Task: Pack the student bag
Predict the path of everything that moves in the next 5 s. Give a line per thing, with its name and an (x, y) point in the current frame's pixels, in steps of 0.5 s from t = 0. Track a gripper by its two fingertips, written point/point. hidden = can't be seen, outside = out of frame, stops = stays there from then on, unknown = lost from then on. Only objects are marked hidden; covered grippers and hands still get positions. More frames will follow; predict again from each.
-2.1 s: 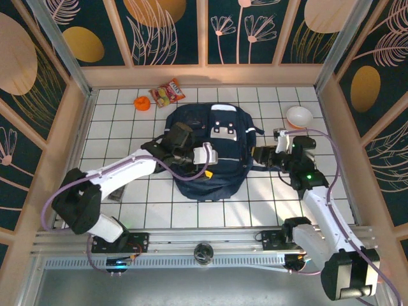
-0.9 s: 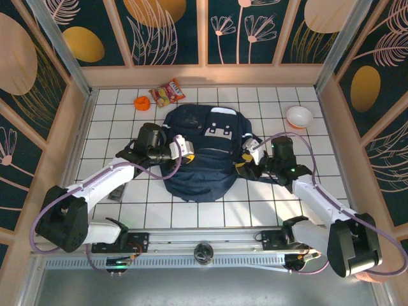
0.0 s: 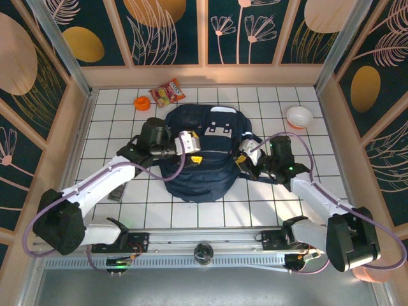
robot's left gripper: (197, 139)/(201, 157) (218, 158)/(220, 174) (216, 167)/(216, 167) (213, 160)/(214, 176) (198, 157)/(198, 177) (196, 163)/(196, 163) (192, 156)/(192, 156) stops
robot's right gripper: (237, 161)/(237, 161) (237, 162)/(237, 162) (248, 151)/(248, 151) (249, 146)/(253, 143) (242, 152)/(249, 145) (240, 154)/(246, 147) (235, 159)/(241, 149) (230, 163)/(235, 153) (229, 164)/(231, 159) (229, 164)/(230, 161) (225, 170)/(226, 166)

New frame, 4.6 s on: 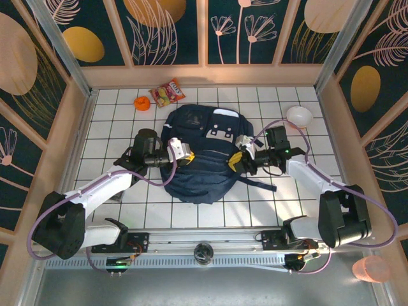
robot's left gripper: (193, 155)/(193, 155) (194, 154)/(194, 154) (195, 152)/(195, 152) (196, 151)/(196, 151) (196, 151)/(196, 151) (198, 151)/(198, 151) (206, 153)/(206, 153) (211, 152)/(211, 152) (212, 152)/(212, 152) stops
robot's right gripper: (229, 165)/(229, 162) (230, 169)/(231, 162) (234, 161)/(239, 153) (230, 160)/(233, 153) (232, 159)/(232, 159) (224, 164)/(224, 164) (216, 162)/(216, 162) (211, 158)/(216, 159) (230, 154)/(237, 160) (228, 147)/(234, 154) (231, 152)/(231, 152)

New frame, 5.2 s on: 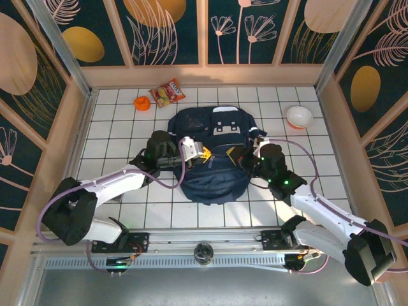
robot's left gripper: (209, 153)/(209, 153) (196, 139)/(202, 147) (193, 163)/(201, 164) (198, 172)/(207, 173) (206, 166)/(213, 167) (209, 162)/(214, 164) (206, 165)/(211, 166) (203, 167)/(203, 167) (192, 172)/(192, 172) (195, 171)/(195, 171) (197, 170)/(197, 170)
robot's right gripper: (229, 152)/(229, 152) (227, 151)/(227, 152) (225, 151)/(225, 151) (225, 151)/(225, 151) (226, 151)/(226, 151) (226, 151)/(226, 151) (226, 152)/(226, 152) (226, 152)/(226, 152) (235, 150)/(235, 150) (226, 148)/(229, 153) (217, 151)/(221, 157)

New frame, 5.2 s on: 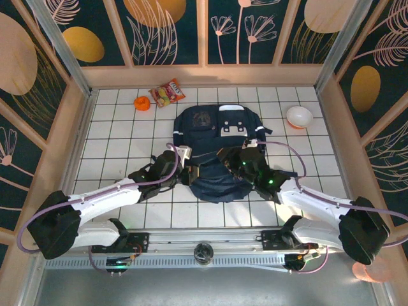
robot's left gripper: (197, 170)/(197, 170) (190, 162)/(190, 162) (179, 156)/(182, 156) (184, 158)/(193, 170) (190, 160)/(196, 173) (186, 155)/(192, 169) (189, 162)/(192, 168) (189, 157)/(190, 158) (186, 150)/(192, 162) (199, 147)/(206, 168) (191, 138)/(205, 156)
robot's right gripper: (219, 153)/(221, 155) (223, 150)/(223, 151) (225, 148)/(225, 148) (223, 146)/(223, 147) (221, 148)/(222, 148) (221, 148)/(221, 148) (221, 149)/(221, 149) (221, 149)/(221, 150) (222, 149)/(222, 149) (221, 148)/(221, 148) (224, 143)/(224, 143)

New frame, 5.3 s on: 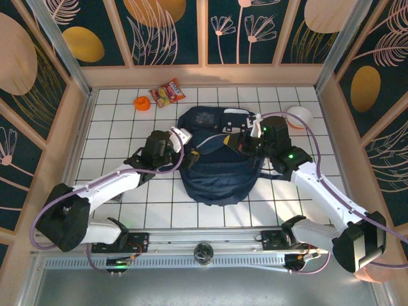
small grey calculator: (117, 191) (117, 191) (117, 191) (117, 191) (120, 188) (129, 176) (129, 176) (129, 176) (129, 176) (137, 168) (153, 147)
robot's left gripper: (178, 137)/(195, 152) (152, 140)/(173, 145) (129, 155)/(148, 144) (111, 182)/(122, 161) (121, 182)/(131, 163) (131, 168)/(141, 150) (111, 141)/(134, 138) (115, 167)/(133, 173) (122, 175)/(136, 180) (127, 171)/(136, 174) (143, 136)/(152, 143)
robot's right gripper: (226, 141)/(226, 141) (228, 137)/(228, 137) (227, 135)/(227, 135) (227, 135)/(227, 135) (227, 135)/(227, 135) (226, 135)/(226, 135) (226, 136)/(227, 137) (225, 135)/(226, 135) (225, 136)/(226, 136) (225, 136)/(226, 136) (222, 131)/(222, 131)

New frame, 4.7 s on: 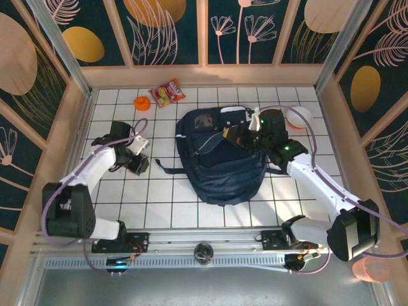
small grey calculator: (142, 163) (161, 136) (198, 148) (224, 152) (226, 150) hidden hidden hidden hidden hidden hidden
robot's left gripper: (134, 162)/(143, 166) (159, 134)/(166, 144) (212, 152)/(213, 164) (220, 145)/(220, 156) (223, 140)/(225, 160) (197, 135)/(206, 153) (189, 149)/(195, 167) (198, 158)/(200, 170) (196, 157)/(199, 172) (197, 160)/(199, 168) (197, 166)/(198, 169)
robot's right gripper: (225, 134)/(225, 134) (221, 130)/(221, 130) (221, 130)/(221, 130) (222, 129)/(223, 129) (224, 126)/(224, 127) (224, 130)/(225, 130) (228, 138)/(228, 138) (231, 150)/(232, 151) (228, 159)/(231, 163) (228, 155)/(231, 158) (229, 157)/(230, 159)

